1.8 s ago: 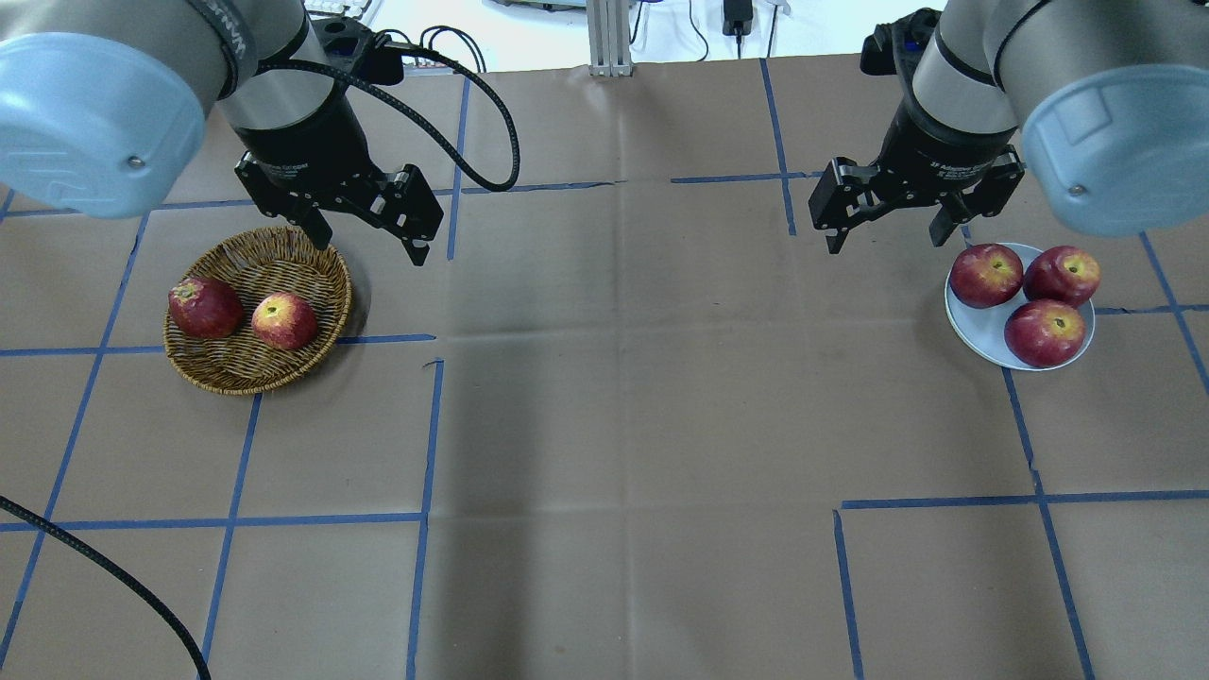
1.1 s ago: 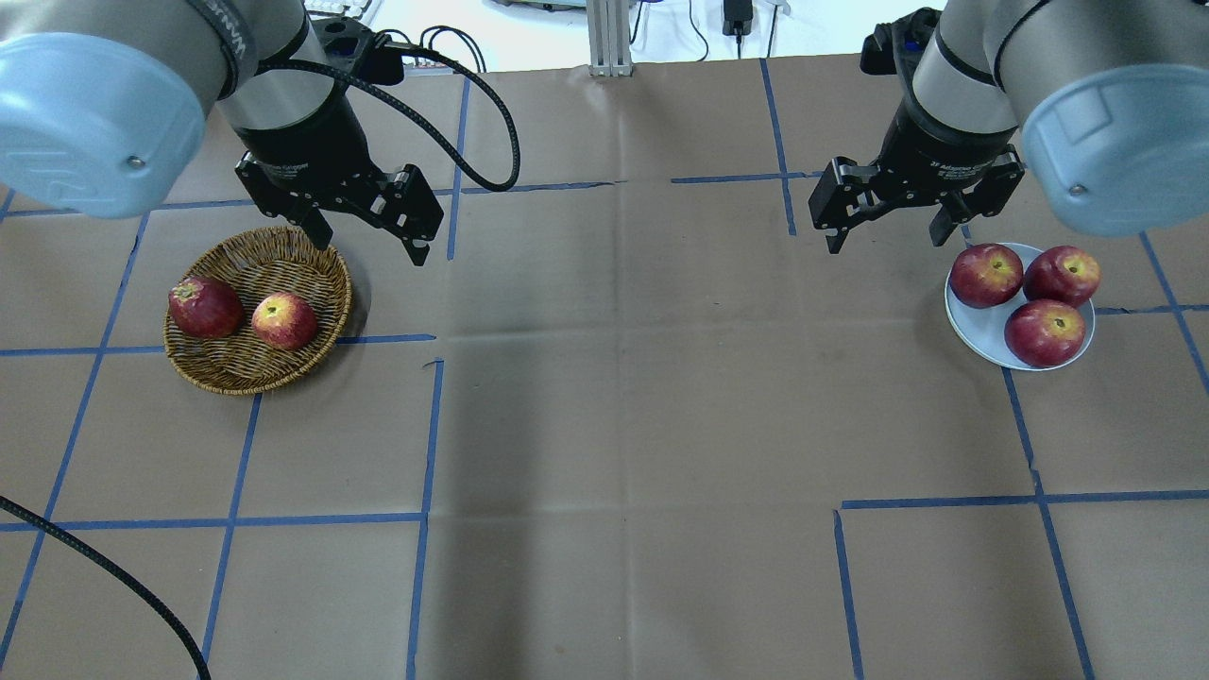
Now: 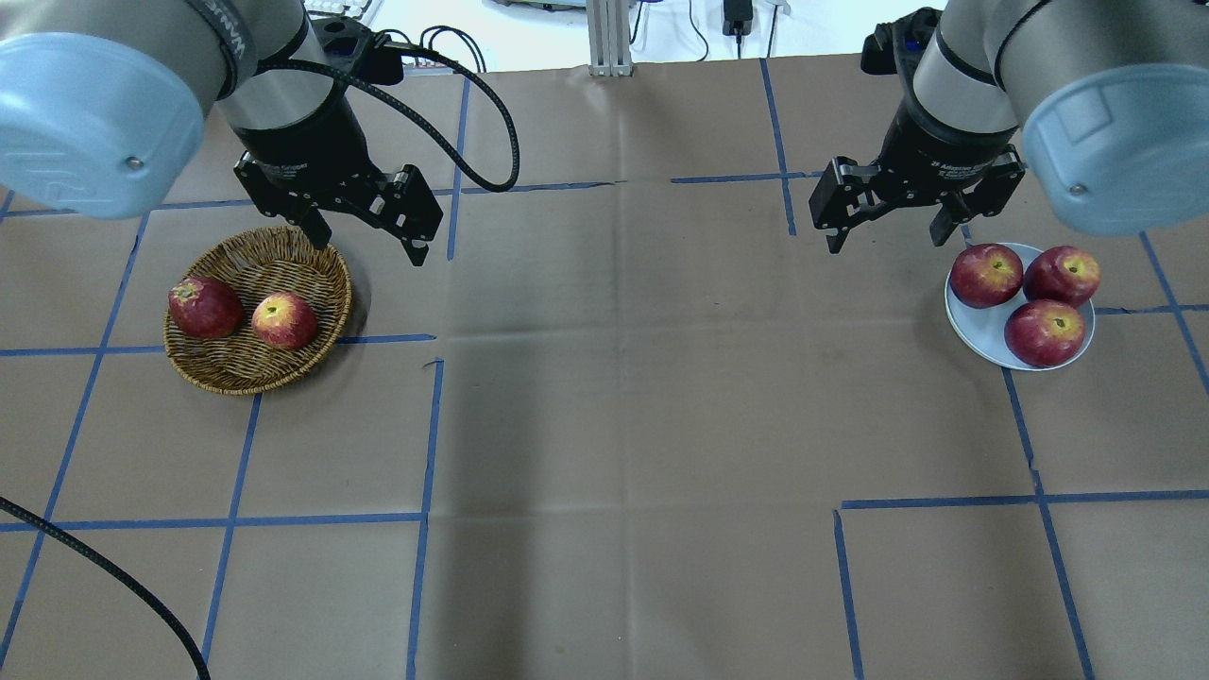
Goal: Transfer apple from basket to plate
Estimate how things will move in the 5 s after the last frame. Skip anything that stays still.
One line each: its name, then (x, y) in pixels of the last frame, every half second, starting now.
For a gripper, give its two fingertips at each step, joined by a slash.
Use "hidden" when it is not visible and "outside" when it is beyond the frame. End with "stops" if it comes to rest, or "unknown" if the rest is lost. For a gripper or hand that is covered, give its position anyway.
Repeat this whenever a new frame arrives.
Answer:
red-yellow apple: (283, 319) (283, 319) (283, 319) (283, 319) (283, 319) (282, 321) (283, 321) (277, 297) (353, 295) (444, 297) (522, 301)
robot's left gripper: (329, 243)/(417, 257) (313, 239)/(402, 256) (305, 256)/(386, 267) (299, 273)/(365, 290) (252, 292)/(312, 308) (259, 311)/(316, 327) (269, 314)/(310, 325) (260, 286)/(294, 295) (300, 258)/(339, 267) (418, 277)/(459, 282) (529, 292)/(569, 296)

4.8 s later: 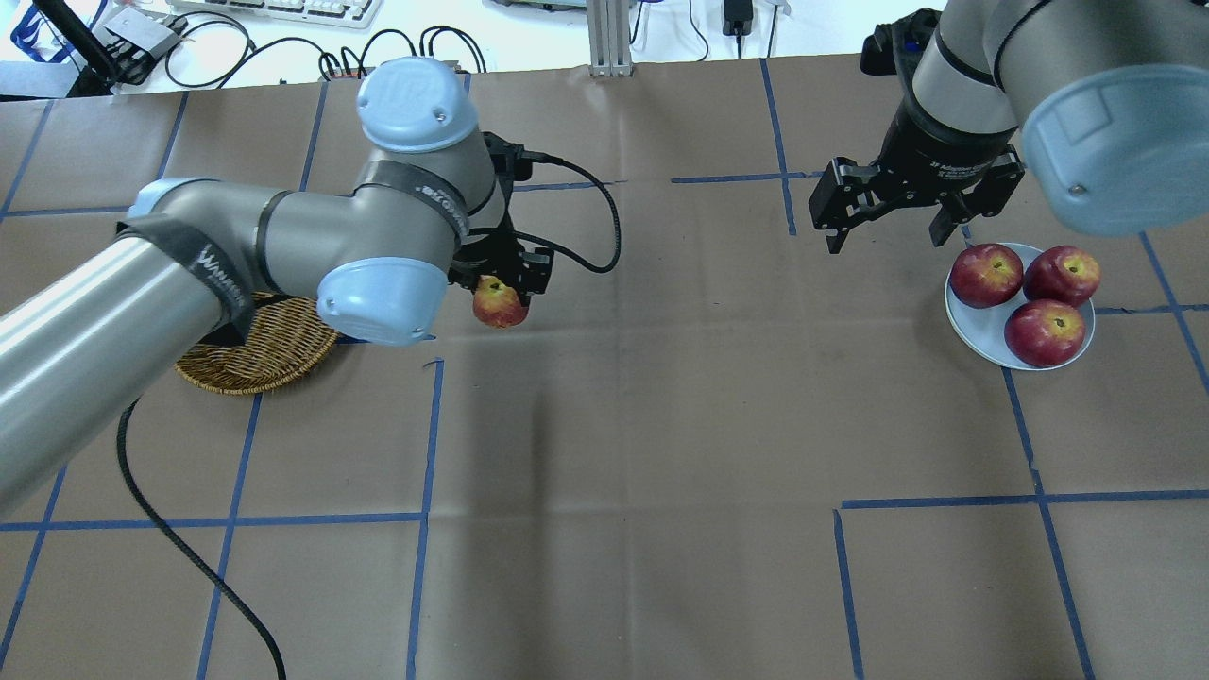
red-yellow apple: (501, 298) (557, 304) (608, 310) stops
robot's left gripper: (490, 293)/(530, 298) (574, 294)/(613, 298) (592, 302)/(630, 307) (593, 306)/(630, 311) (574, 291)/(636, 300) (522, 245)/(595, 256) (372, 210)/(461, 225) (266, 229)/(365, 239) stops
robot's right gripper: (835, 244)/(930, 238) (836, 244)/(931, 238) (836, 244)/(930, 238) (835, 244)/(930, 238) (835, 244)/(930, 238) (835, 244)/(930, 239) (832, 243)/(926, 237) (794, 229)/(885, 227) (665, 235)/(749, 237) (589, 257)/(663, 259) (578, 278)/(646, 279)

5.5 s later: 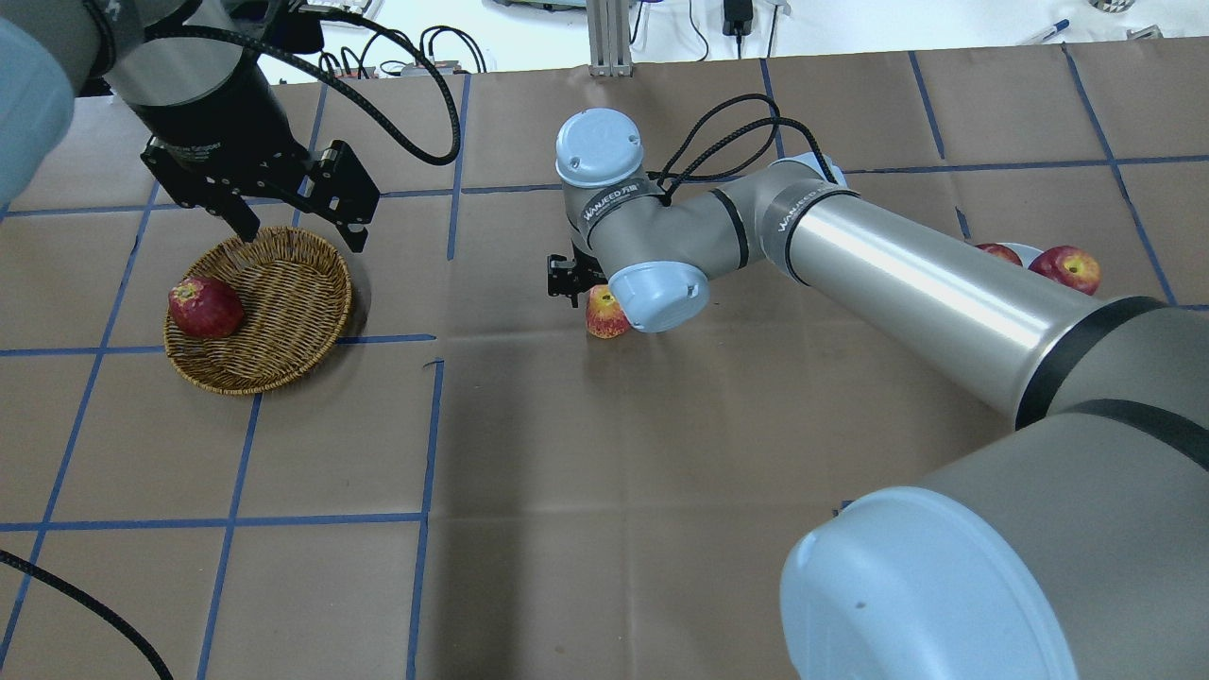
red-yellow apple: (608, 310) (609, 310) (612, 305) (629, 275) (723, 229) (867, 233) (1017, 244) (1065, 259) (1061, 267) (1053, 269) (1050, 270)
robot's left gripper: (259, 234)/(358, 244) (256, 234)/(355, 243) (248, 236)/(347, 244) (247, 237)/(346, 244) (247, 237)/(346, 244) (247, 237)/(346, 245) (241, 250)/(339, 255) (221, 251)/(321, 254) (217, 247)/(318, 249) (215, 234)/(317, 236) (223, 222)/(325, 223)
robot's right gripper: (580, 299)/(645, 296) (585, 310)/(644, 308) (595, 307)/(633, 305) (609, 274)/(651, 274) (741, 216)/(788, 217) (932, 200)/(980, 195) (1027, 240)/(1073, 233) (1039, 263)/(1082, 256) (1032, 273)/(1076, 266) (1029, 258)/(1100, 246) (1007, 203)/(1081, 186)

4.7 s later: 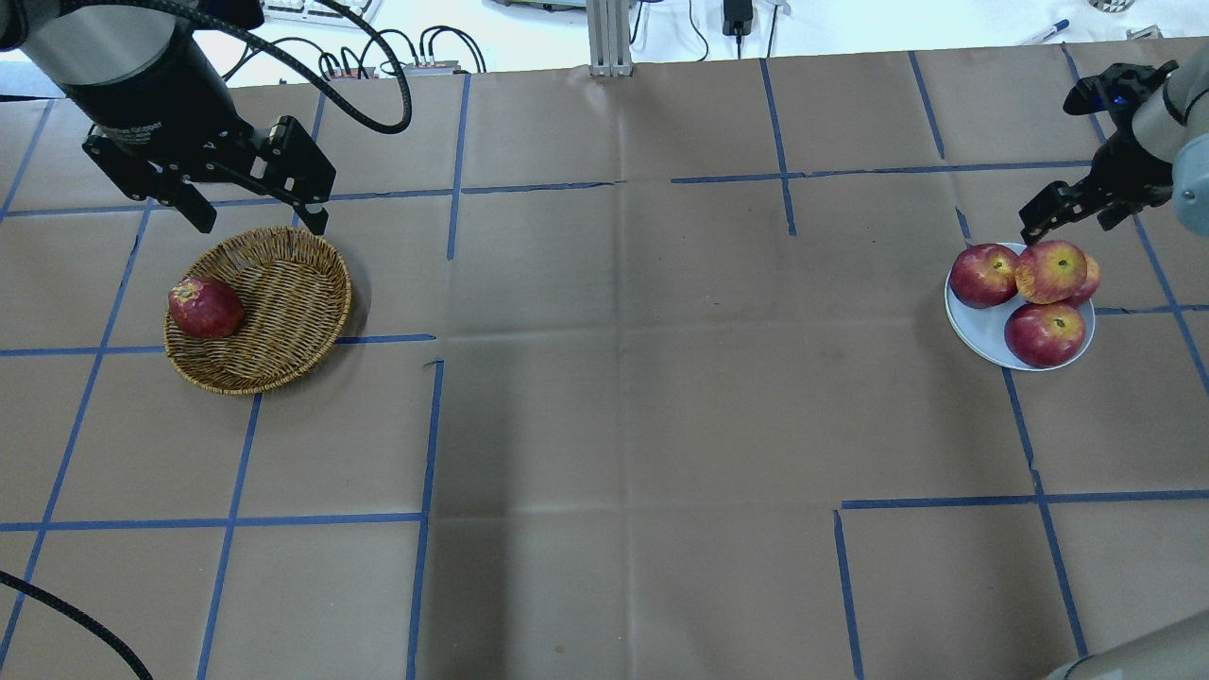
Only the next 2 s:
robot's left gripper: (216, 226)/(319, 227) (230, 222)/(333, 225) (242, 222)/(345, 227) stops
robot's right gripper: (1030, 238)/(1102, 224) (986, 199)/(1063, 182) (887, 226)/(976, 215) (851, 244)/(946, 236) (854, 257)/(951, 249)

